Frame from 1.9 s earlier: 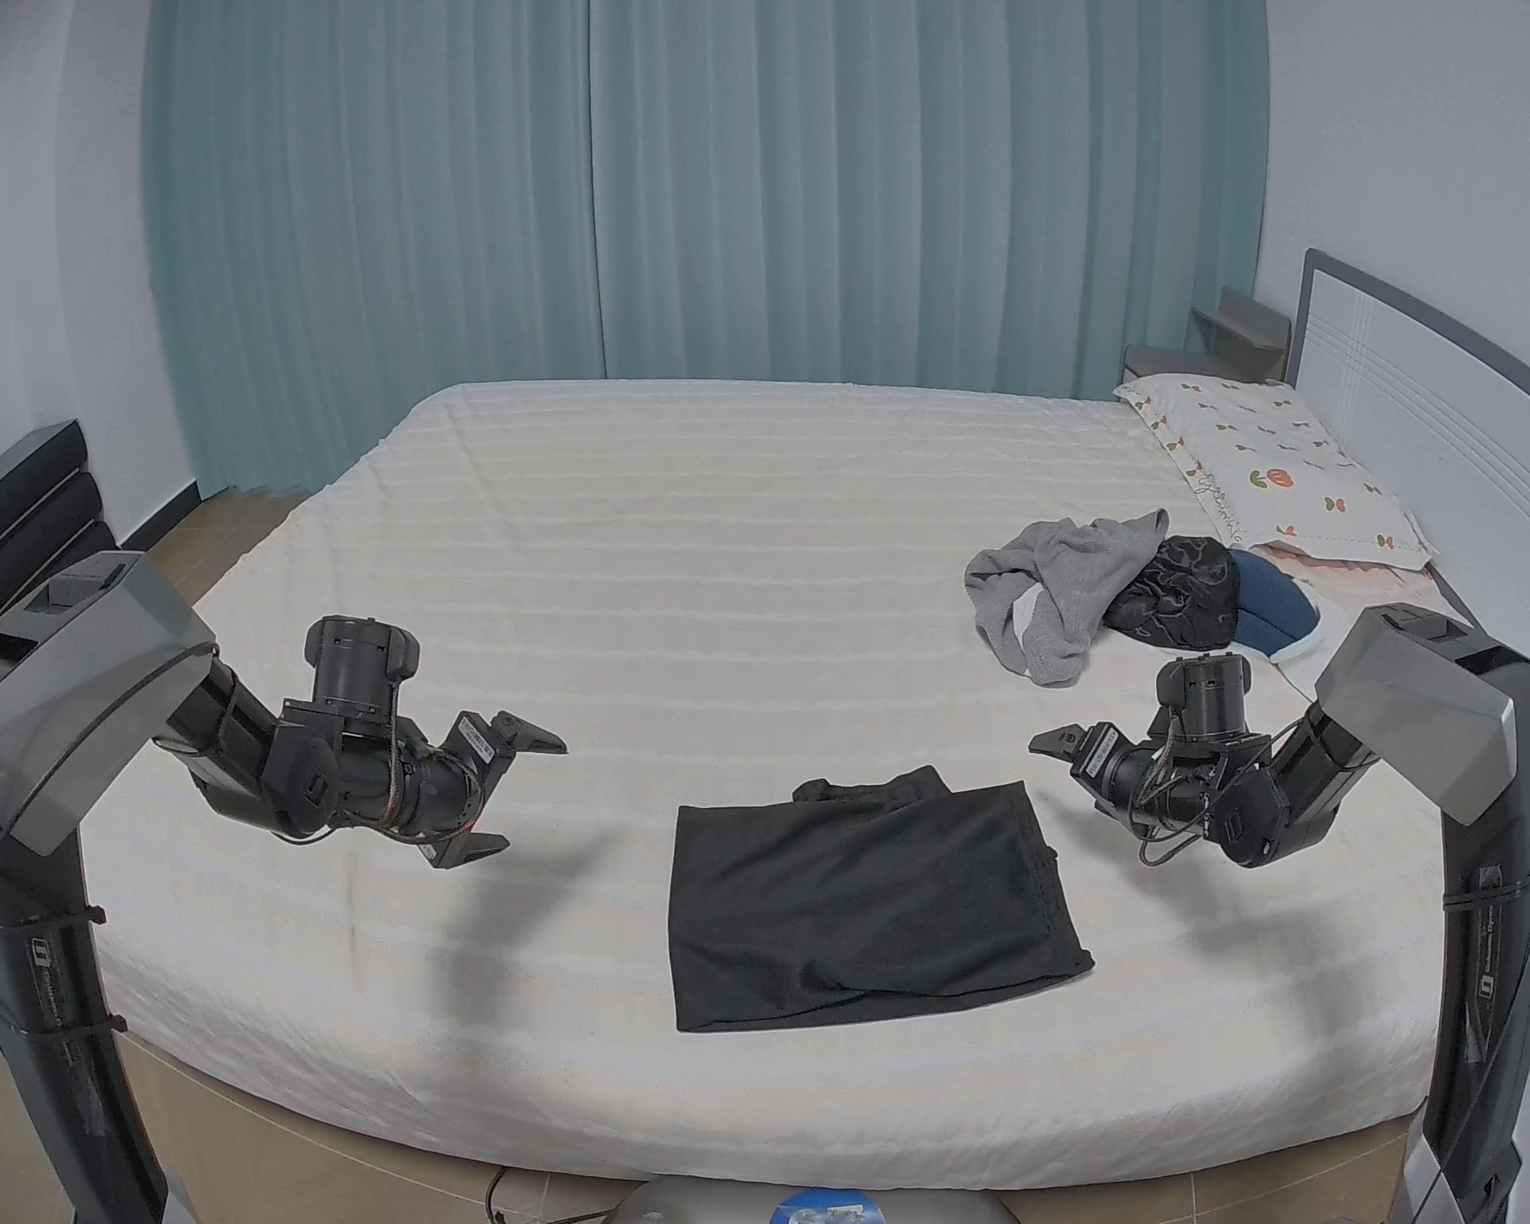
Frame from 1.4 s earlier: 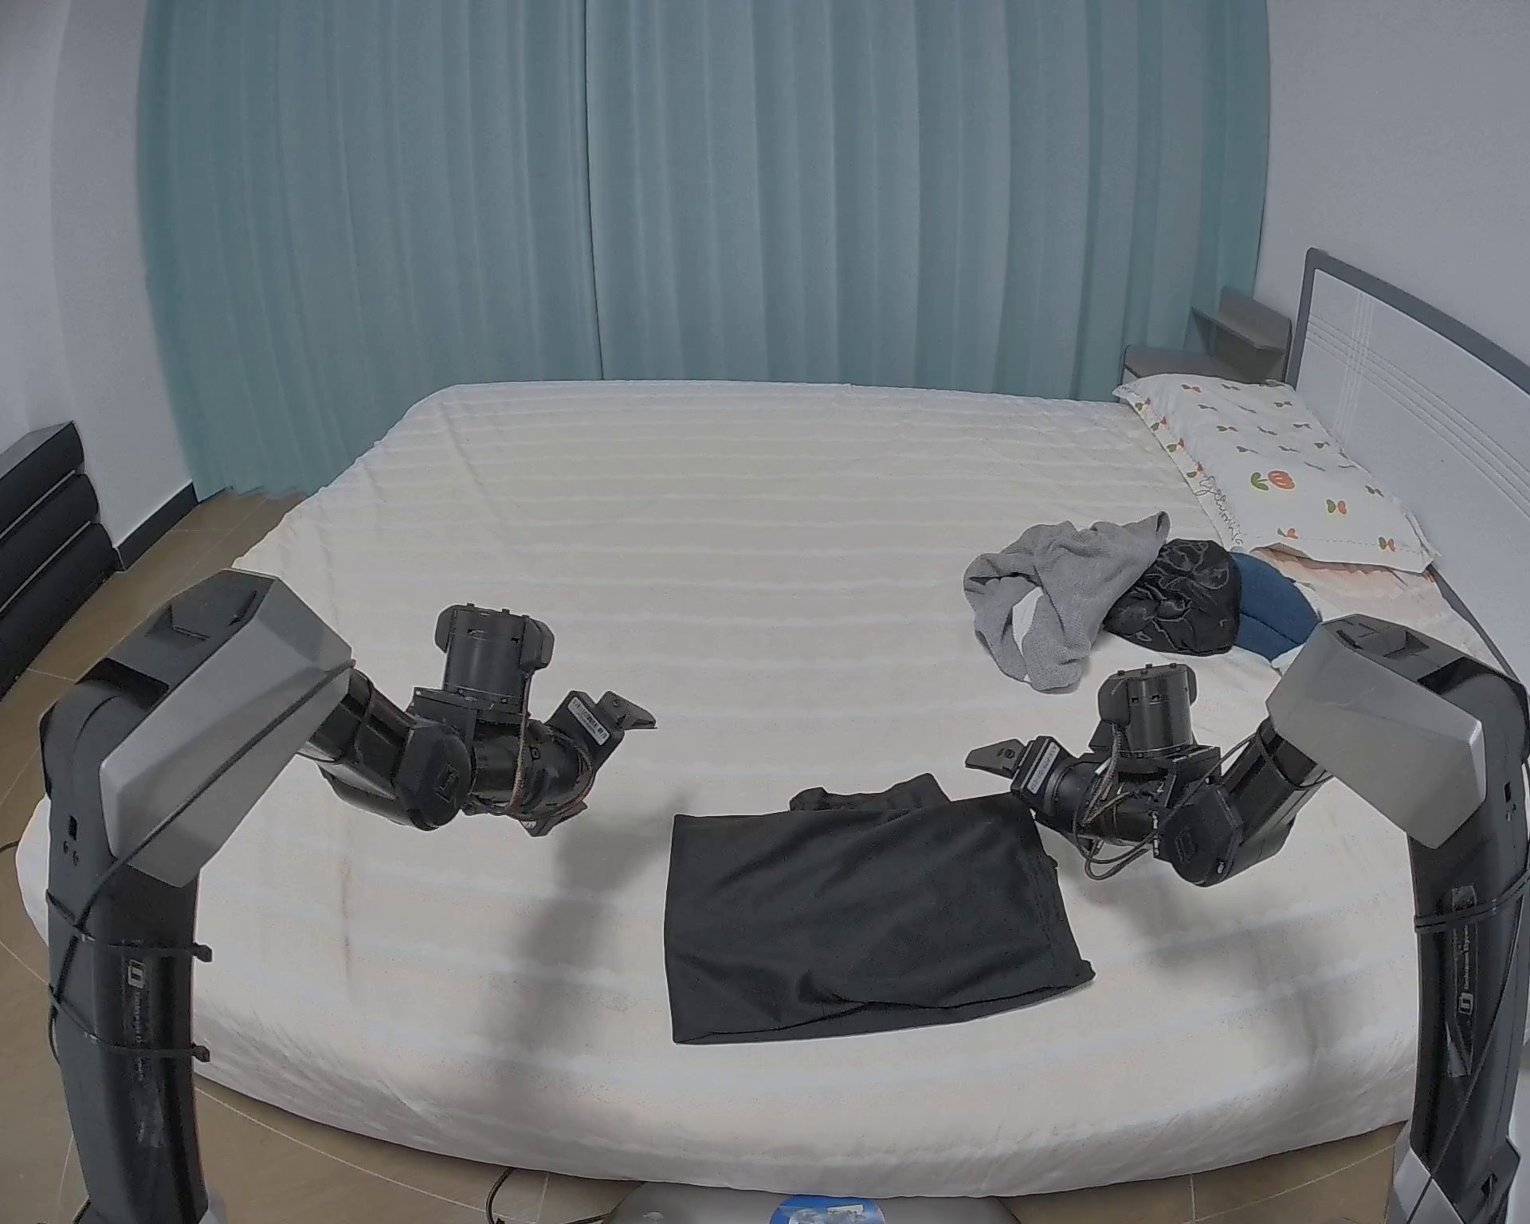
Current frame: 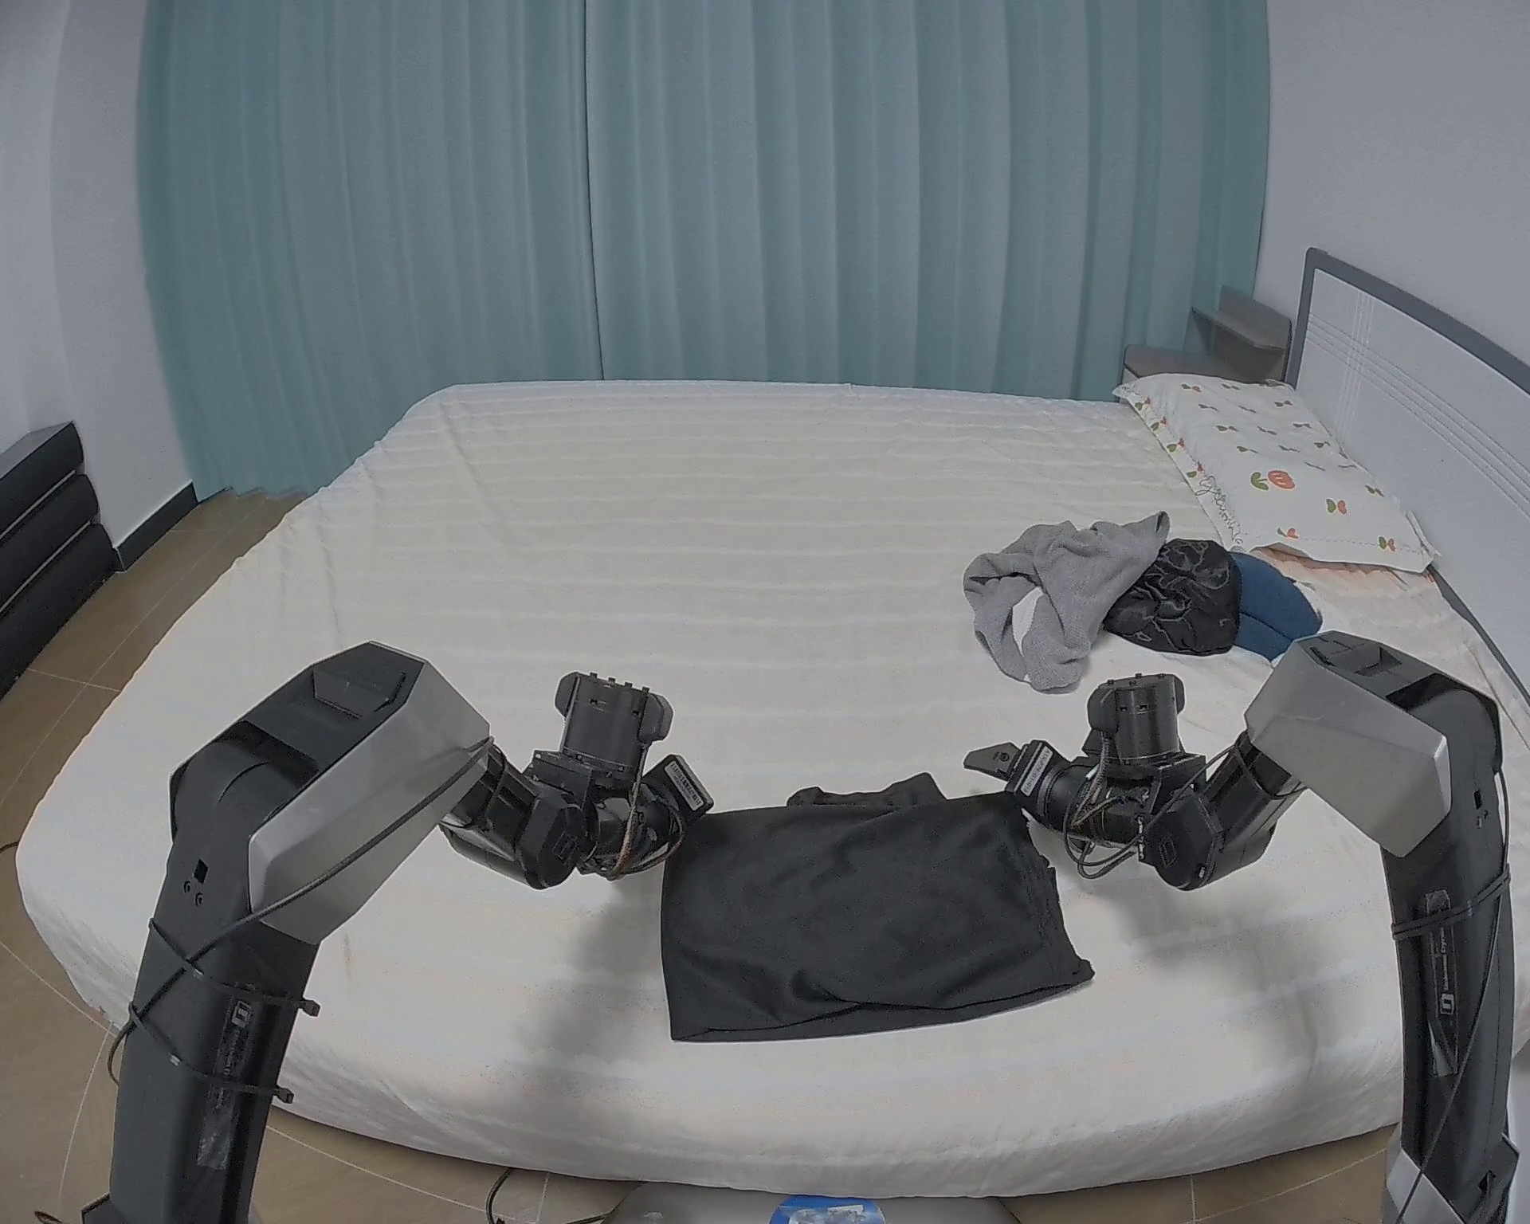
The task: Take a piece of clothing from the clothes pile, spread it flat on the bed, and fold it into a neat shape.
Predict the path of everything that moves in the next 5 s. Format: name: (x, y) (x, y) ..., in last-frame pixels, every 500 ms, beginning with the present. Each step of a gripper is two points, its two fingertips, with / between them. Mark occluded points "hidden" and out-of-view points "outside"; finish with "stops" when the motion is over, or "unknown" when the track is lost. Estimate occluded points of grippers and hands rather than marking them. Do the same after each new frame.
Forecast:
robot's left gripper: (678, 815)/(683, 811) (676, 818)/(681, 814) (678, 820)/(684, 816) (633, 843)/(704, 774) (559, 839)/(621, 761) (544, 828)/(605, 749) stops
robot's right gripper: (973, 750)/(1037, 803) (1014, 775)/(1018, 778) (1034, 761)/(1037, 764) (1019, 729)/(1080, 788) (1025, 846)/(1093, 890) (1017, 881)/(1087, 914) (1046, 913)/(1062, 919) (1079, 921)/(1083, 923) (1089, 934)/(1101, 936) (1028, 814)/(1098, 850) (992, 753)/(1054, 805)

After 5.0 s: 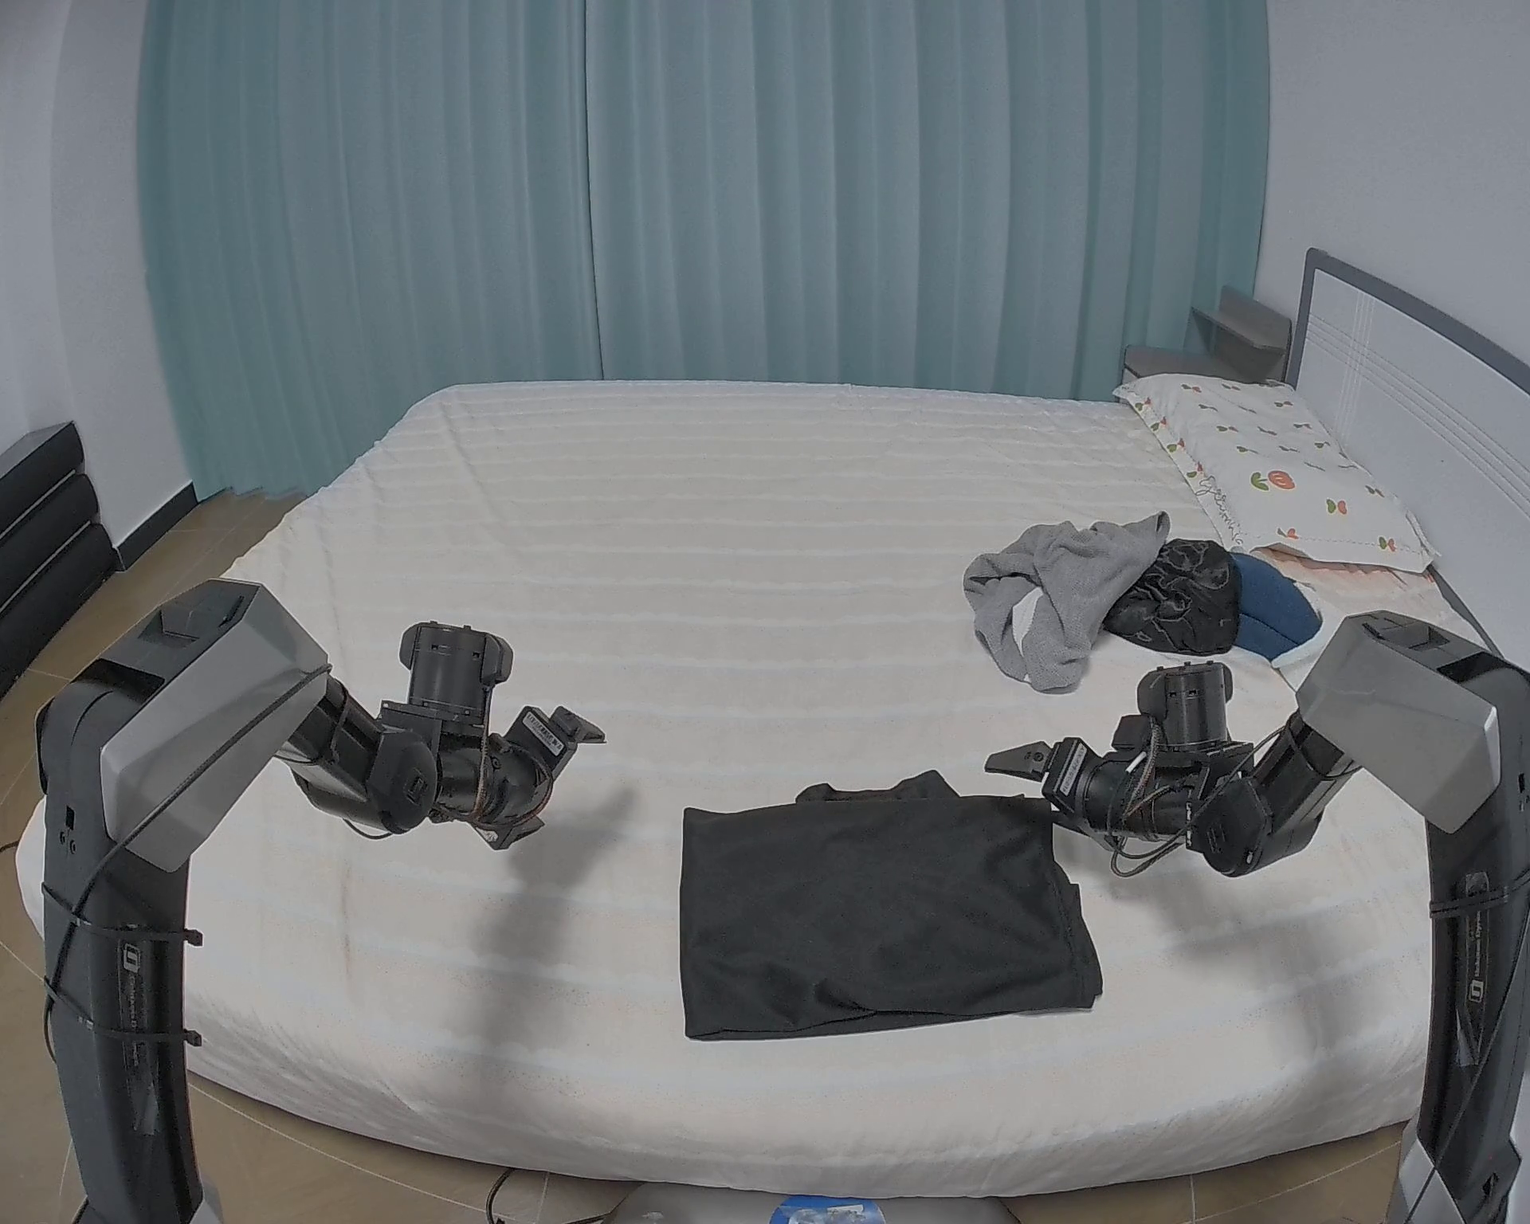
robot's left gripper: (541, 820)/(599, 740) (540, 819)/(599, 739) (541, 819)/(600, 738) (604, 811)/(668, 733) (644, 833)/(716, 760) (628, 834)/(695, 758) (561, 819)/(619, 739) (545, 813)/(601, 732) stops
robot's right gripper: (992, 753)/(1054, 805) (1018, 779)/(1030, 789) (1041, 758)/(1044, 761) (1044, 756)/(1047, 759) (1054, 750)/(1057, 754) (1037, 726)/(1091, 785) (1059, 861)/(1121, 907) (1046, 901)/(1108, 932) (1071, 922)/(1085, 929) (1095, 928)/(1099, 930) (1111, 934)/(1114, 935)

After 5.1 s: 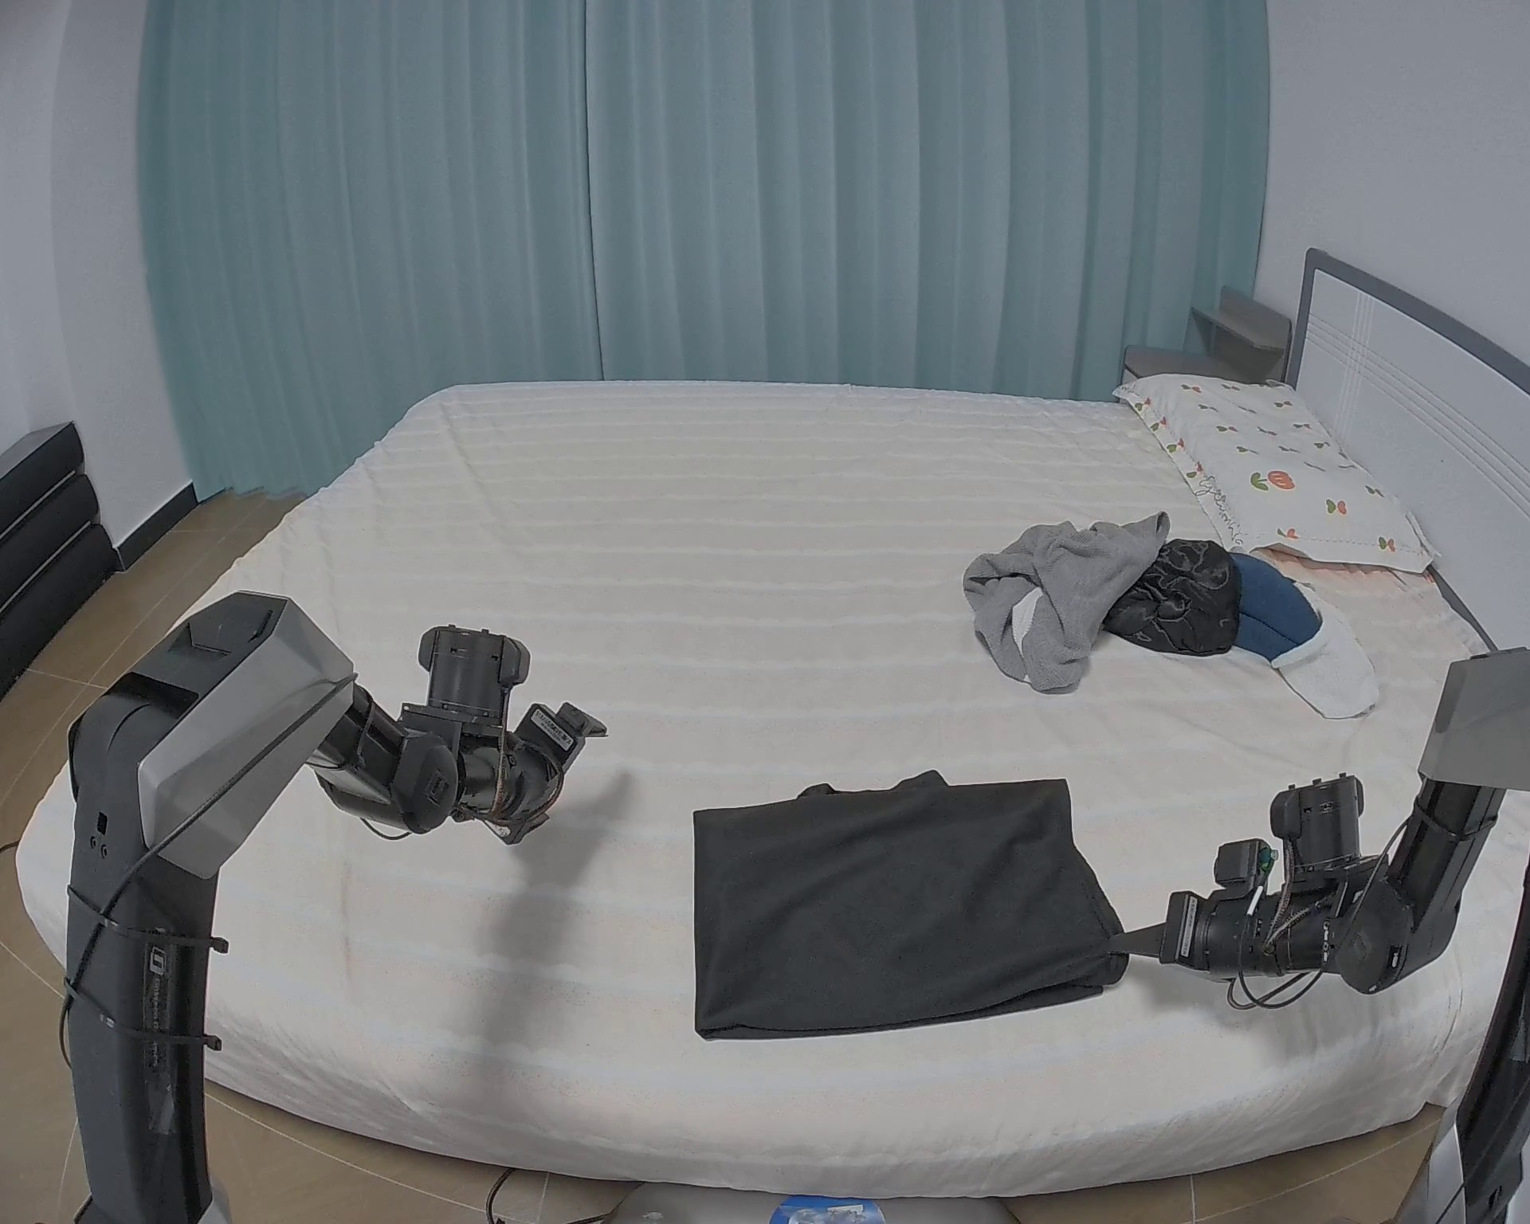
black shirt: (896, 906) (896, 906) (896, 906) (896, 906) (896, 906) (899, 904) (899, 906) (898, 897) (894, 873) (892, 853) (865, 863)
robot's left gripper: (545, 814)/(601, 733) (545, 815)/(601, 734) (545, 814)/(600, 733) (544, 813)/(599, 732) (544, 812)/(598, 731) (544, 812)/(599, 731) (544, 814)/(599, 733) (569, 840)/(627, 755) (596, 847)/(656, 761) (612, 821)/(673, 736) (628, 836)/(701, 767)
robot's right gripper: (1114, 933)/(1118, 934) (1119, 939)/(1122, 940) (1087, 894)/(1147, 918) (1046, 748)/(1096, 804) (1033, 752)/(1063, 787) (1059, 762)/(1061, 765) (1058, 751)/(1077, 774) (1085, 720)/(1133, 785) (1123, 744)/(1161, 823) stops

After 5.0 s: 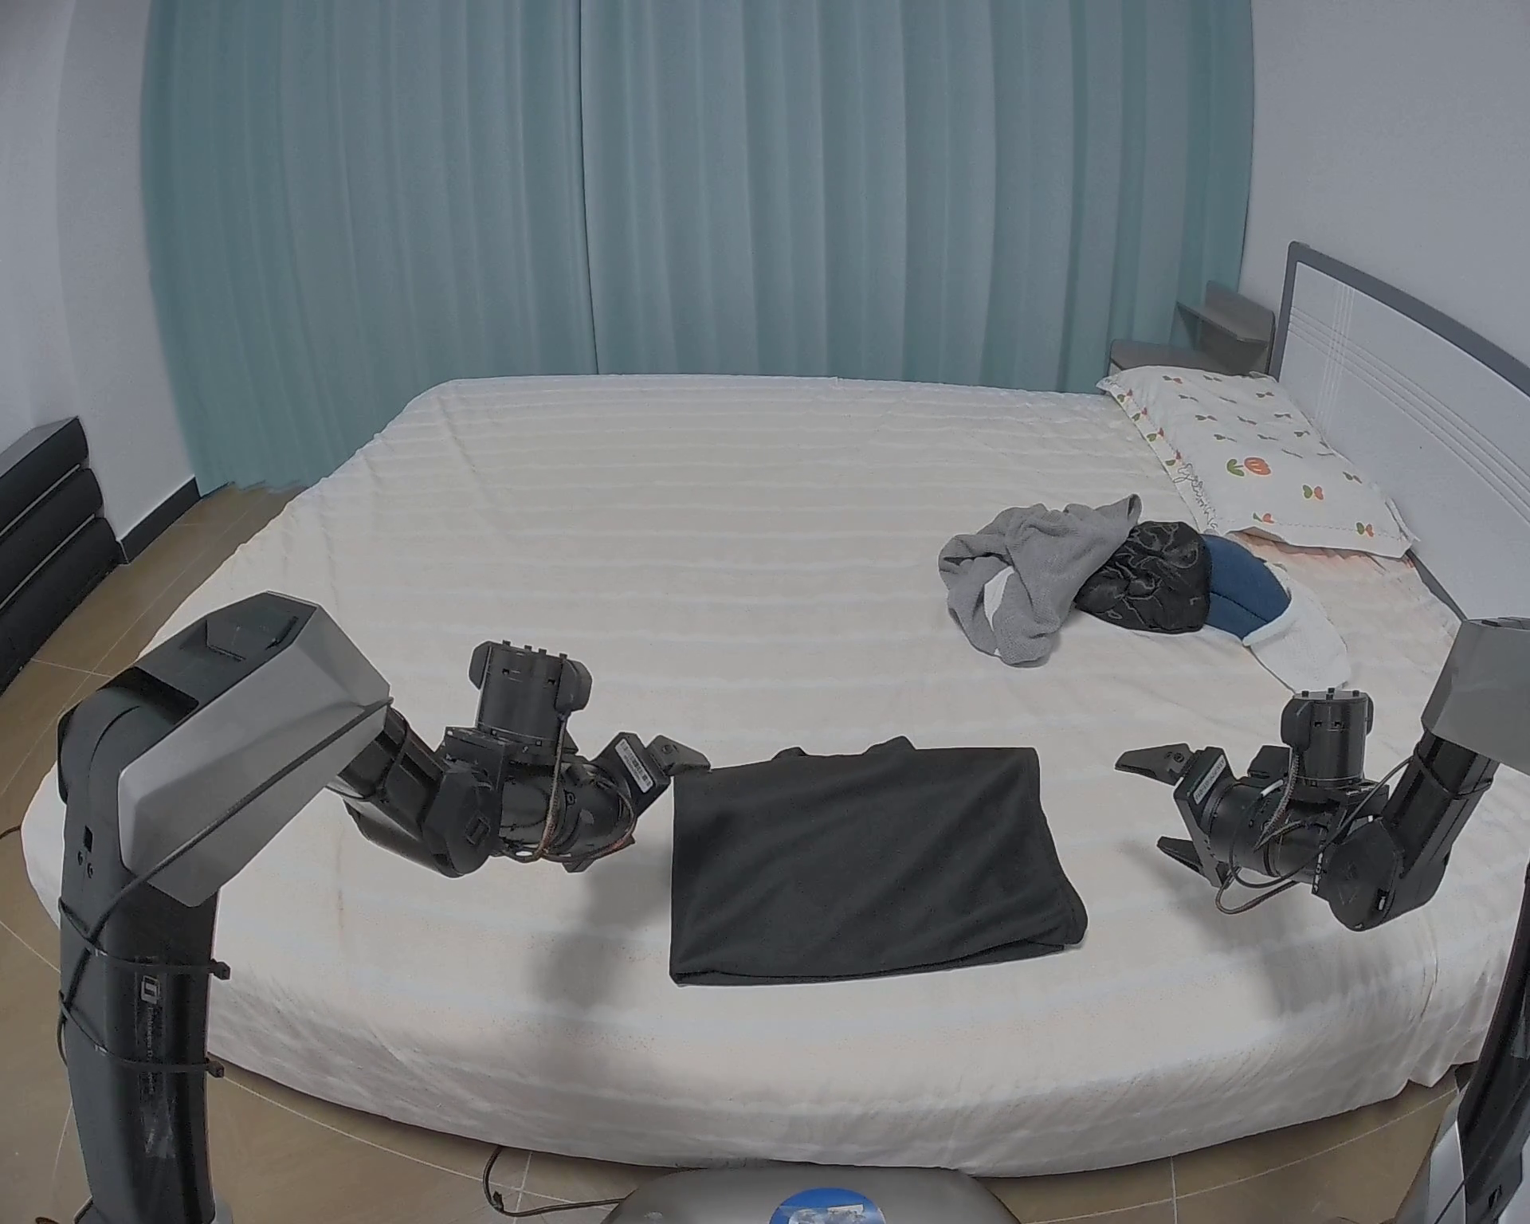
black shirt: (865, 863) (865, 863) (865, 863) (861, 862) (852, 861) (842, 859) (827, 858) (810, 858) stops
robot's left gripper: (628, 836)/(701, 767) (659, 875)/(743, 825) (683, 870)/(737, 839) (697, 855)/(703, 852) (677, 836)/(683, 832) (669, 835)/(674, 831) (650, 825)/(656, 820) (630, 820)/(635, 816) (621, 816)/(626, 812) (620, 818)/(625, 813) (630, 832)/(635, 828)
robot's right gripper: (1126, 753)/(1164, 831) (1123, 754)/(1162, 832) (1118, 755)/(1157, 833) (1124, 754)/(1162, 832) (1121, 758)/(1161, 836) (1118, 766)/(1158, 843) (1107, 779)/(1148, 855) stops

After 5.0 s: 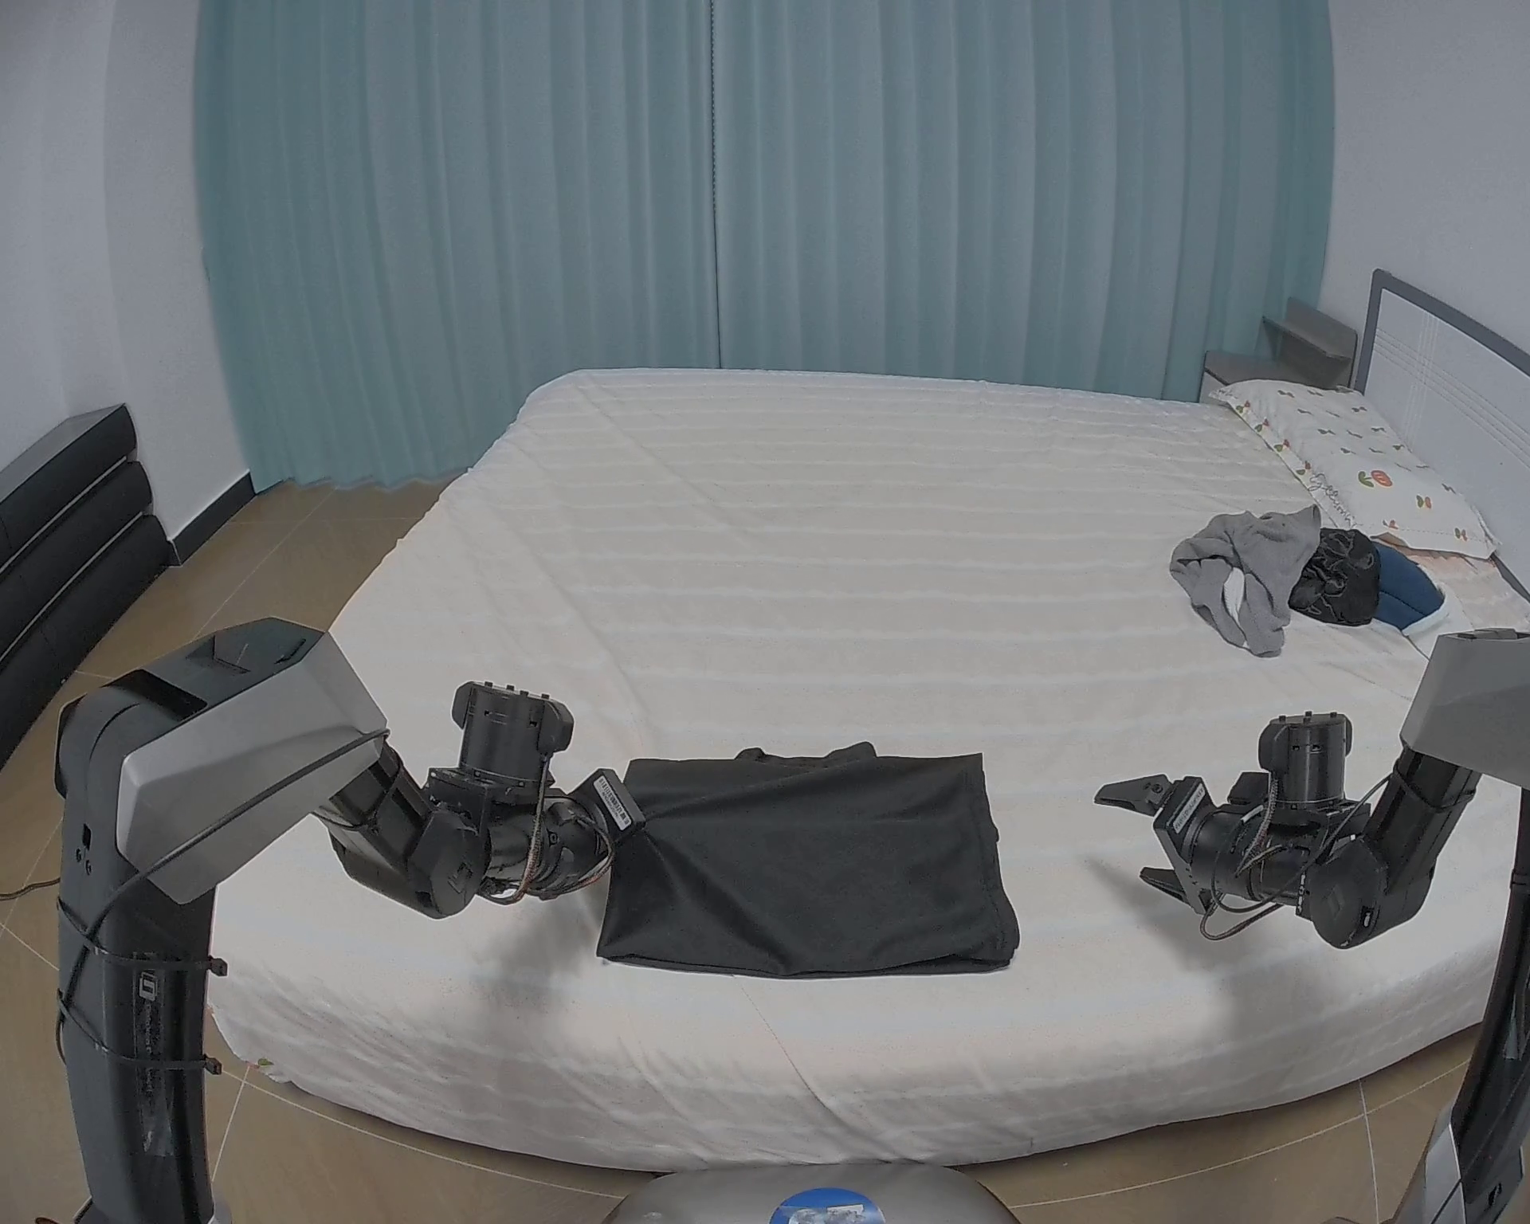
robot's left gripper: (630, 832)/(635, 828) (597, 867)/(673, 805) (549, 835)/(616, 758) (402, 716)/(477, 629) (167, 669)/(257, 597) (3, 770)/(87, 756) outside outside outside/(50, 974) (58, 1006)/(158, 1058) (75, 1022)/(184, 1080)
robot's right gripper: (1105, 785)/(1147, 861) (1100, 788)/(1142, 863) (1096, 781)/(1144, 850) (1167, 700)/(1234, 753) (1370, 693)/(1435, 729) (1449, 876)/(1514, 864) (1479, 1010)/outside (1490, 991)/outside (1462, 1003)/outside (1461, 1004)/outside (1439, 1026)/(1520, 974)

